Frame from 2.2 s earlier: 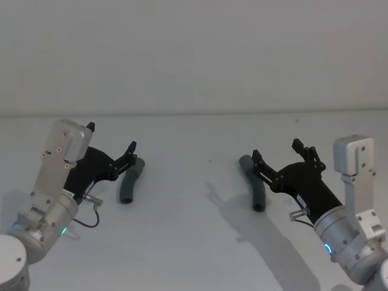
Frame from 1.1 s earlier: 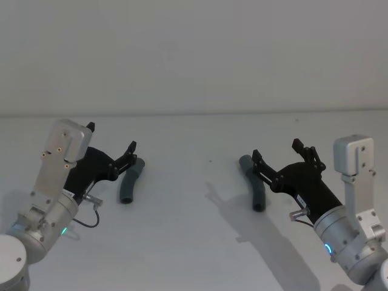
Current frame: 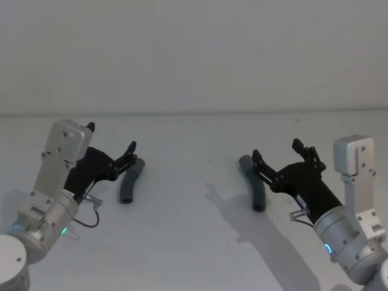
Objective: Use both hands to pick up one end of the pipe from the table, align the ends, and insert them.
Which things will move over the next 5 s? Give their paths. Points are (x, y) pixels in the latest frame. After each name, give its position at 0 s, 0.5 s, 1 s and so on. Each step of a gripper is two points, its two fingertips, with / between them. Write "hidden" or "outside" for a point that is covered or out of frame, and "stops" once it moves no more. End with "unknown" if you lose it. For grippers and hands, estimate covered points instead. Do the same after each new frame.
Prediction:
robot's left gripper: (94, 124)/(134, 144) (94, 124)/(134, 144) (94, 124)/(134, 144) (94, 124)/(134, 144) (94, 124)/(134, 144) (94, 124)/(134, 144) (94, 124)/(134, 144) (93, 123)/(132, 143) (93, 125)/(132, 141) (99, 124)/(135, 142) (104, 131)/(138, 149)

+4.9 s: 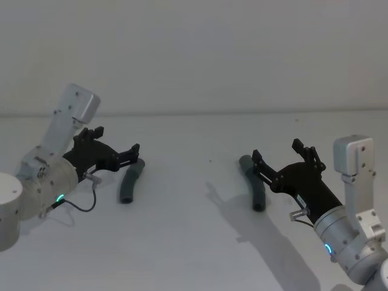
robot's left gripper: (103, 129)/(137, 147) (110, 143)/(142, 161) (113, 153)/(144, 171) (114, 157)/(145, 176) (111, 162)/(142, 178) (112, 169)/(143, 183) (116, 167)/(146, 181) (121, 167)/(143, 178) (122, 168)/(142, 177) (123, 168)/(140, 176) (125, 169)/(138, 176)

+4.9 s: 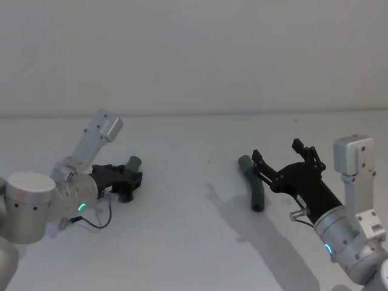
dark hose with white connector: (129, 177) (129, 178) (129, 177) (132, 175) (141, 165) (151, 157) (154, 154) (147, 153) (140, 153) (135, 152) (133, 152)
robot's left gripper: (124, 169)/(138, 176) (126, 170)/(137, 175) (126, 170)/(136, 175) (128, 169)/(138, 174) (143, 155)/(152, 161) (156, 147)/(164, 155) (163, 146)/(169, 156) (161, 147)/(163, 160) (150, 146)/(149, 160) (146, 146)/(143, 160) (144, 146)/(141, 160)
robot's right gripper: (255, 152)/(294, 140) (255, 152)/(294, 140) (255, 152)/(294, 140) (255, 152)/(294, 140) (255, 152)/(294, 140) (255, 152)/(294, 140) (255, 152)/(294, 140) (255, 152)/(294, 140) (255, 156)/(293, 144) (246, 163)/(281, 152) (235, 164)/(266, 151)

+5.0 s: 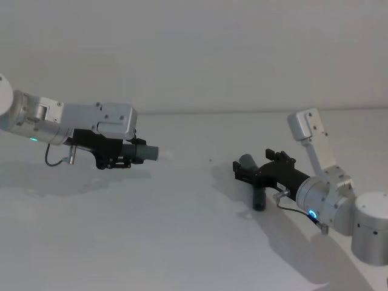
dark hose with gray socket: (255, 182) (255, 182) (255, 182) (255, 182) (254, 181) (253, 181) (252, 179) (249, 178) (244, 176) (228, 179) (210, 182)
robot's right gripper: (235, 164)/(266, 151) (237, 170)/(268, 157) (237, 176)/(268, 163) (235, 180)/(265, 167) (238, 179)/(259, 169) (244, 176)/(253, 173) (245, 176)/(252, 172) (241, 171)/(248, 165) (233, 173)/(238, 165) (218, 181)/(221, 170) (199, 187)/(200, 175)

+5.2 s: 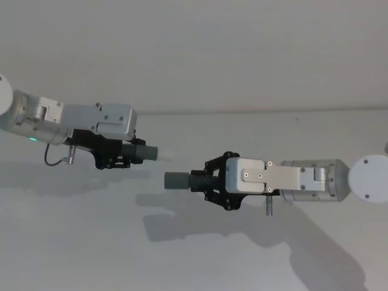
dark hose with gray socket: (202, 182) (201, 176) (210, 172) (209, 166) (209, 159) (208, 158) (207, 157) (206, 156) (206, 155) (203, 155) (202, 155)
robot's right gripper: (192, 187)/(192, 175) (192, 181)/(191, 170) (200, 176)/(200, 165) (201, 169)/(201, 158) (200, 163)/(200, 153) (198, 162)/(198, 151) (198, 161)/(198, 150) (196, 160)/(196, 149) (196, 160)/(197, 149) (194, 158)/(194, 148) (193, 158)/(193, 147)

